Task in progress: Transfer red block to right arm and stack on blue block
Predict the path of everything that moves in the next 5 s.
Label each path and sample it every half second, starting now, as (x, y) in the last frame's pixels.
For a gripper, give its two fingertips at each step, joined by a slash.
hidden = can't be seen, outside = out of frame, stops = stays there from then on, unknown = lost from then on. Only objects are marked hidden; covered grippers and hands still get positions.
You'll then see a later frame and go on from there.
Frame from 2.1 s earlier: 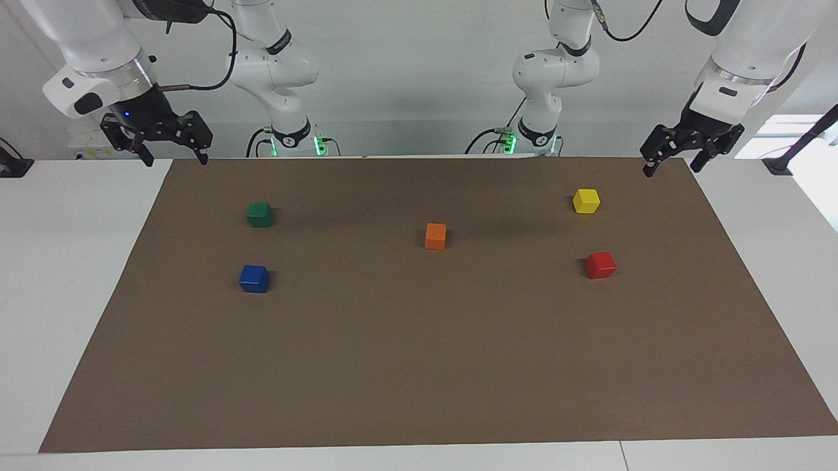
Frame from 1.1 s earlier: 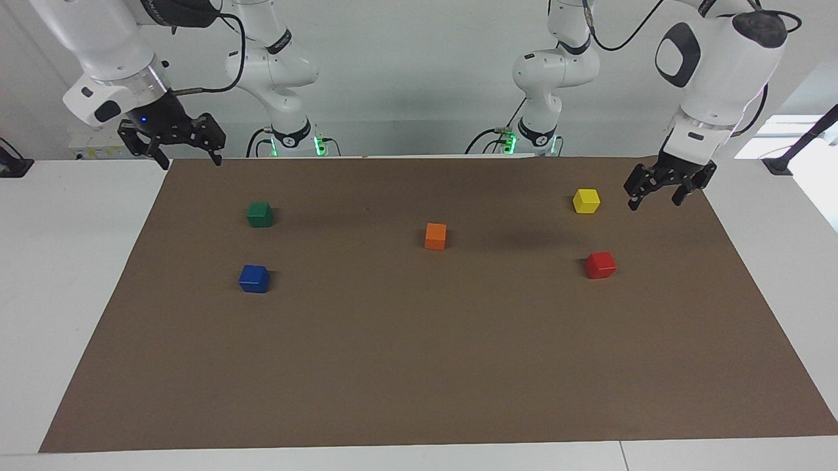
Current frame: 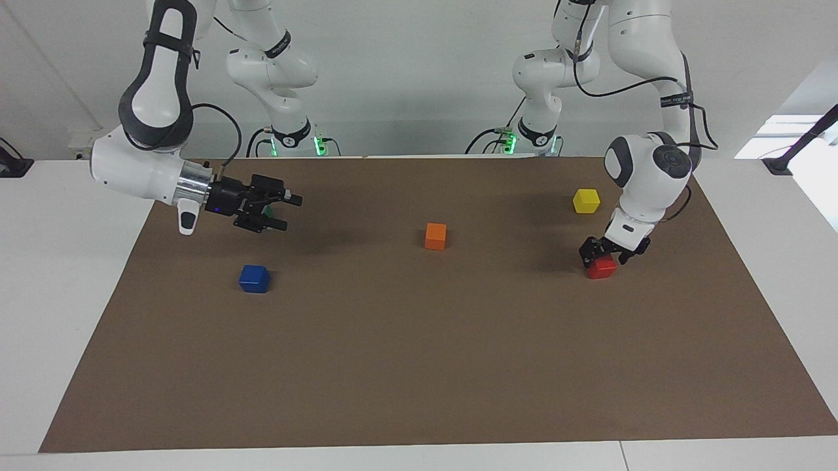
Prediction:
red block: (601, 266) (602, 266) (589, 232) (531, 167) (477, 136) (455, 148) (444, 151) (440, 155) (445, 160) stops
robot's left gripper: (590, 267)/(622, 263) (590, 269)/(608, 266) (579, 242)/(595, 232) (519, 164)/(528, 150) (474, 148)/(477, 131) (450, 161)/(446, 142) (438, 165)/(432, 147) (436, 168)/(431, 151) (444, 172)/(439, 156) (445, 171)/(439, 154) (490, 187)/(483, 162)
robot's right gripper: (287, 226)/(301, 203) (324, 217)/(323, 190) (357, 208)/(340, 182) (397, 186)/(369, 160) (417, 178)/(386, 153) (431, 180)/(400, 157) (449, 179)/(420, 155) (464, 172)/(434, 148) (462, 168)/(443, 152) (463, 166)/(445, 152) (468, 168)/(452, 154)

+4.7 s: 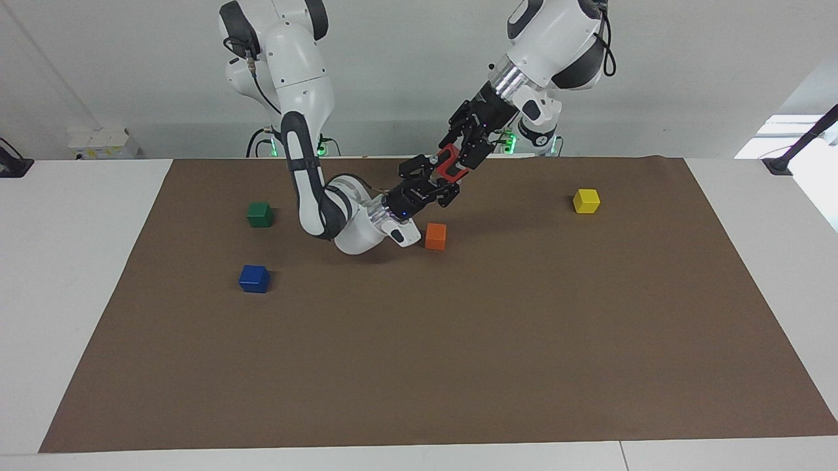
red block: (450, 165) (445, 166) (439, 167) (407, 165) (345, 190) (286, 216) (247, 243) (246, 264) (247, 272) stops
robot's left gripper: (449, 173)/(442, 150) (530, 197)/(524, 174) (626, 215)/(638, 198) (650, 220)/(680, 204) (649, 221)/(682, 206) (639, 187)/(677, 176) (639, 185)/(678, 175) (636, 188)/(676, 179) (636, 189)/(675, 179) (635, 189)/(674, 179) (626, 188)/(666, 180)
robot's right gripper: (467, 166)/(450, 152) (468, 168)/(452, 153) (456, 173)/(444, 155) (417, 175)/(417, 155) (349, 202)/(362, 187) (264, 223)/(288, 217) (237, 255)/(261, 254) (235, 274)/(258, 275) stops

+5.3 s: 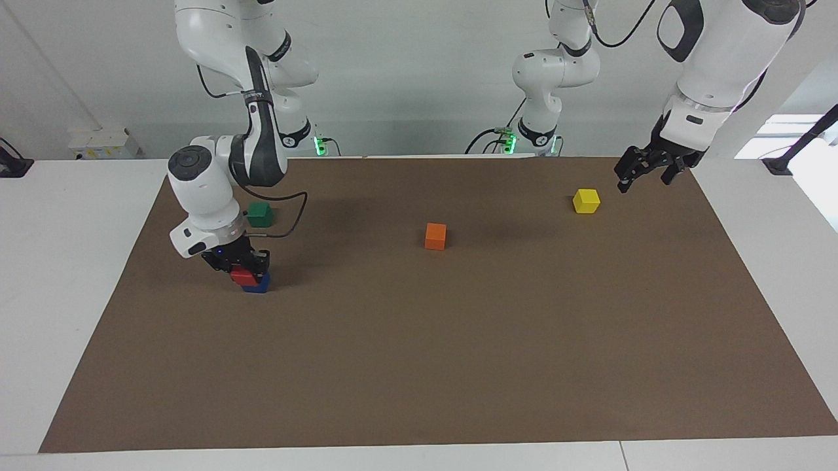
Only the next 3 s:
robot's right gripper: (236, 279)/(258, 280) (231, 276)/(265, 279) (224, 273)/(263, 274) (198, 243)/(244, 241) (184, 196)/(231, 194) (175, 176)/(223, 175) (175, 165)/(222, 164)

